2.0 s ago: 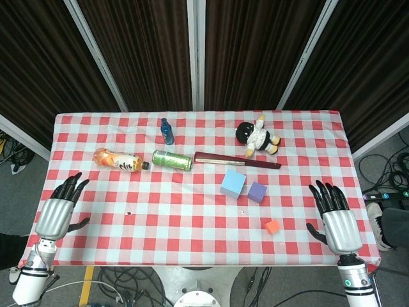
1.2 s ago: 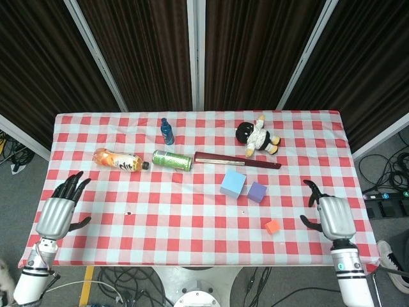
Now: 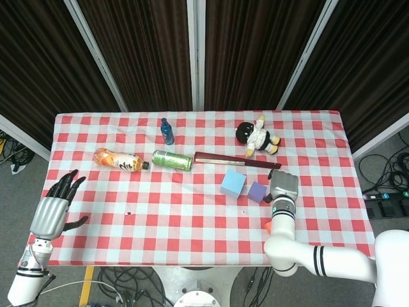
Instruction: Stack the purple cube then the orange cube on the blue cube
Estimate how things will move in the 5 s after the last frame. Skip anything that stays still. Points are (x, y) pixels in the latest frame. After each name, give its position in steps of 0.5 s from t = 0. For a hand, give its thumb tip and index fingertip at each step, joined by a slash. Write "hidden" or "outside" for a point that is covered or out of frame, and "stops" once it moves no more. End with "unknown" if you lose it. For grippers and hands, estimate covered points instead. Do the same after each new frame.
purple cube: (257, 193) (257, 193) (256, 192) (257, 191) (254, 178) (241, 178) (238, 178) (235, 178) stops
right robot hand: (264, 199)/(268, 178) (259, 201)/(263, 181) (254, 201)/(259, 182) (255, 198)/(259, 181) (254, 187)/(258, 168) (240, 187)/(244, 169) (237, 186)/(242, 168) (234, 187)/(239, 169) (232, 187)/(237, 169) (232, 187)/(237, 169) (239, 191)/(244, 172)

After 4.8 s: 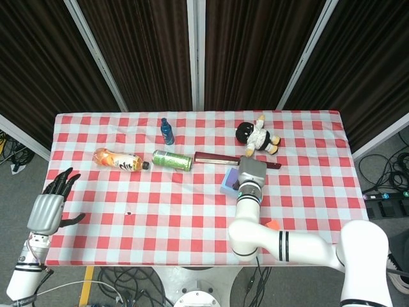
orange cube: (272, 227) (272, 227) (272, 227) (272, 227) (272, 227) (272, 227) (272, 227) (271, 224) (269, 202) (255, 176) (241, 171)
right robot hand: (233, 186)/(239, 168) (252, 202)/(253, 180) (274, 219)/(267, 195) (286, 230)/(276, 209) (282, 232)/(272, 213) (278, 234)/(266, 213) (276, 234)/(265, 216) (275, 231)/(265, 213) (274, 209)/(266, 190) (258, 185)/(256, 167) (242, 179)/(244, 162)

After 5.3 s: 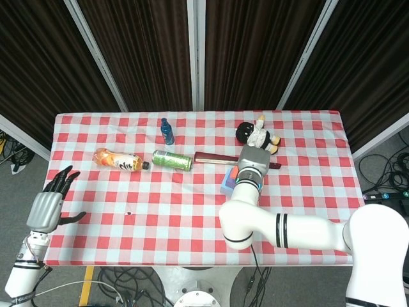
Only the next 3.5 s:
right robot hand: (238, 180)/(240, 164) (236, 179)/(240, 164) (236, 181)/(240, 166) (237, 182)/(241, 168) (237, 183)/(241, 168) (237, 183)/(240, 167) (239, 182)/(242, 164) (246, 177)/(248, 154)

